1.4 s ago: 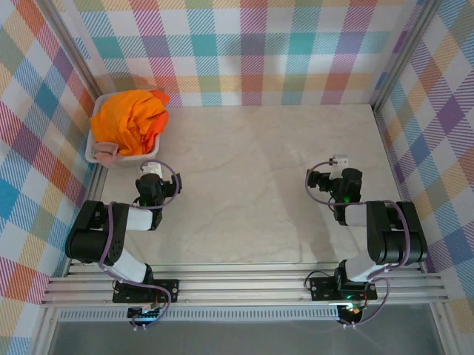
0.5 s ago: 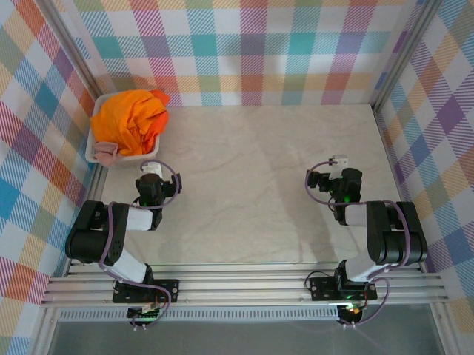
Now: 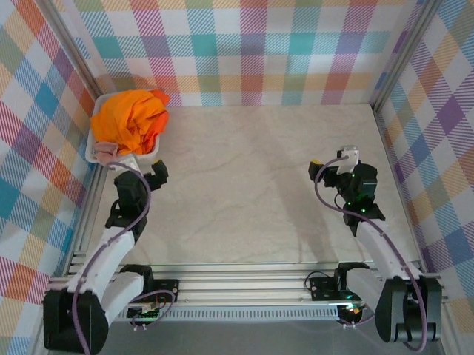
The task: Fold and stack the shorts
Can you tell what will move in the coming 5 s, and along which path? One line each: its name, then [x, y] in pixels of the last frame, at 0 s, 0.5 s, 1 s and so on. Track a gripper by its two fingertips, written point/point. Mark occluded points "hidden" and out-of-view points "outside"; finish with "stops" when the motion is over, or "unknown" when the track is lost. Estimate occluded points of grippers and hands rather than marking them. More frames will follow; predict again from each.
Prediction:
orange shorts with white drawstring: [127, 121] [127, 121] [127, 121] [127, 121] [125, 118] [136, 99] [210, 95] [283, 170] [283, 170] [287, 171] [288, 171]
robot's left gripper: [130, 172]/[156, 162] [111, 111]/[139, 98] [120, 113]/[141, 109] [125, 116]/[125, 115] [105, 83]/[105, 83] [113, 40]/[113, 40] [216, 17]/[216, 17] [250, 91]/[265, 89] [241, 150]/[259, 150] [265, 174]/[282, 179] [273, 180]/[275, 181]
robot's right gripper: [314, 161]/[340, 158] [302, 160]/[326, 159] [295, 167]/[317, 166] [294, 170]/[315, 168] [293, 169]/[314, 167] [292, 168]/[312, 166] [299, 162]/[321, 160] [299, 163]/[322, 161] [302, 173]/[324, 179] [340, 177]/[354, 198] [338, 185]/[346, 203]

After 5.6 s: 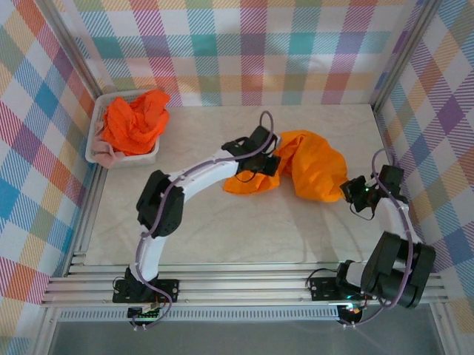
orange shorts with white drawstring: [290, 166] [270, 145] [264, 149] [272, 176] [270, 181] [270, 181] [269, 180] [268, 179] [259, 170] [248, 159] [237, 149]
robot's left gripper: [273, 165]/[273, 166] [228, 115]/[228, 115] [214, 110]/[216, 110] [220, 144]/[235, 143] [265, 206]/[277, 214] [274, 219]/[283, 224] [276, 224]/[281, 227] [274, 216]/[275, 216] [238, 163]/[238, 163] [184, 93]/[184, 93] [159, 50]/[159, 50]
robot's right gripper: [341, 188]/[341, 188] [356, 137]/[356, 137] [341, 124]/[342, 124] [324, 148]/[324, 148] [327, 160]/[327, 160] [330, 163]/[330, 163] [330, 164]/[330, 164] [330, 164]/[331, 164] [333, 159]/[333, 160] [329, 141]/[329, 141] [330, 123]/[330, 123]

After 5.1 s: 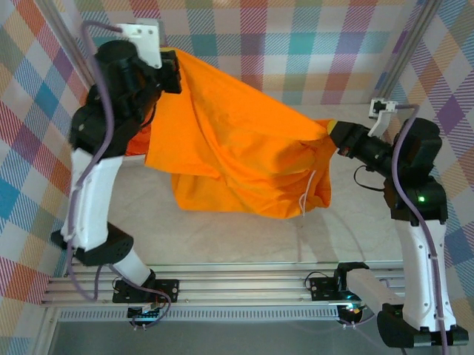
orange shorts with white drawstring: [235, 146] [257, 169] [256, 170] [256, 170] [256, 169] [244, 167] [241, 166] [241, 166] [241, 166] [236, 169] [228, 178]
robot's left gripper: [168, 51]/[168, 51] [205, 85]/[219, 83] [176, 124]/[200, 118] [175, 207]/[195, 199] [193, 201]/[193, 201] [188, 137]/[203, 132] [161, 180]/[181, 166] [129, 186]/[141, 163] [130, 186]/[141, 163] [131, 188]/[143, 166] [133, 198]/[143, 175]
robot's right gripper: [330, 123]/[330, 123] [319, 130]/[327, 137] [296, 135]/[313, 145] [282, 172]/[300, 179] [283, 174]/[301, 181] [285, 178]/[304, 185] [251, 181]/[269, 179] [182, 201]/[198, 190] [179, 205]/[185, 200] [174, 204]/[174, 204] [177, 194]/[187, 193]

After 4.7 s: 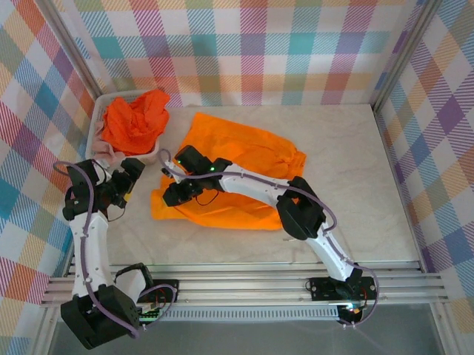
robot's left gripper: [131, 189]/[142, 166] [140, 205]/[151, 181] [193, 210]/[211, 194] [212, 224]/[233, 212] [215, 223]/[236, 212] [215, 224]/[235, 213] [216, 224]/[236, 213] [214, 217]/[235, 207] [189, 207]/[208, 192] [185, 216]/[204, 201] [165, 234]/[180, 215]
robot's right gripper: [166, 203]/[168, 202] [203, 174]/[216, 174] [272, 151]/[286, 157] [289, 157]/[302, 164] [289, 160]/[298, 166] [296, 158]/[296, 158] [303, 132]/[303, 132] [299, 138]/[310, 148] [286, 195]/[299, 202] [284, 192]/[293, 198] [296, 184]/[296, 184]

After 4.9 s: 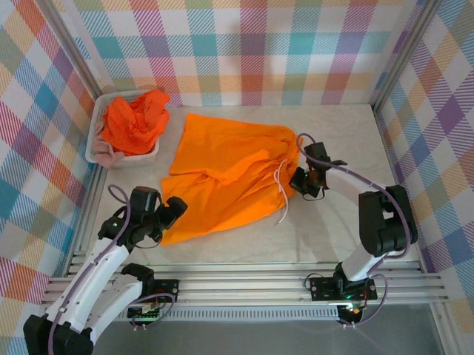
orange shorts with white drawstring: [227, 175] [228, 175] [228, 174] [229, 174] [231, 167] [232, 164] [226, 161] [221, 148] [219, 131] [227, 148] [234, 164]
robot's left gripper: [167, 226]/[183, 208] [159, 254]/[171, 241] [165, 249]/[175, 239] [170, 240]/[173, 237] [160, 204]/[160, 204] [144, 168]/[144, 168] [135, 143]/[135, 143] [142, 75]/[142, 75] [141, 123]/[141, 123] [163, 171]/[163, 171] [175, 140]/[175, 140]
robot's right gripper: [294, 187]/[294, 187] [297, 188]/[297, 188] [297, 187]/[297, 187] [296, 187]/[296, 188] [297, 182]/[298, 182] [307, 170]/[307, 171] [306, 160]/[307, 160] [292, 73]/[292, 73] [307, 127]/[307, 127] [312, 183]/[313, 183] [318, 173]/[319, 174]

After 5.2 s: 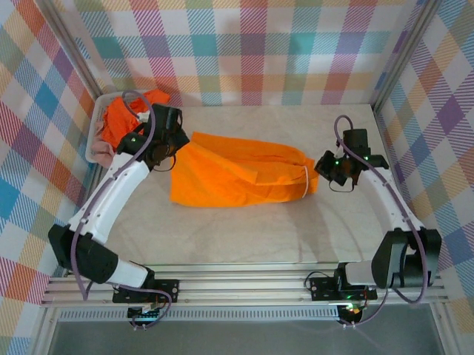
orange shorts with white drawstring: [237, 171] [238, 170] [238, 169] [238, 172] [238, 183] [238, 188] [239, 189] [242, 192] [242, 192] [242, 192] [250, 191]
robot's left gripper: [174, 138]/[174, 138] [182, 125]/[182, 125] [182, 121]/[201, 104] [202, 174]/[220, 160] [197, 194]/[215, 179] [194, 194]/[214, 178] [196, 200]/[216, 186] [189, 205]/[209, 190] [192, 194]/[211, 181] [191, 195]/[211, 182] [185, 193]/[205, 179]
robot's right gripper: [318, 169]/[318, 169] [318, 154]/[322, 159] [302, 123]/[310, 138] [283, 141]/[293, 155] [284, 146]/[295, 158] [279, 147]/[292, 159] [281, 182]/[294, 195] [288, 177]/[307, 189] [306, 179]/[328, 187] [303, 187]/[317, 192] [312, 187]/[313, 187]

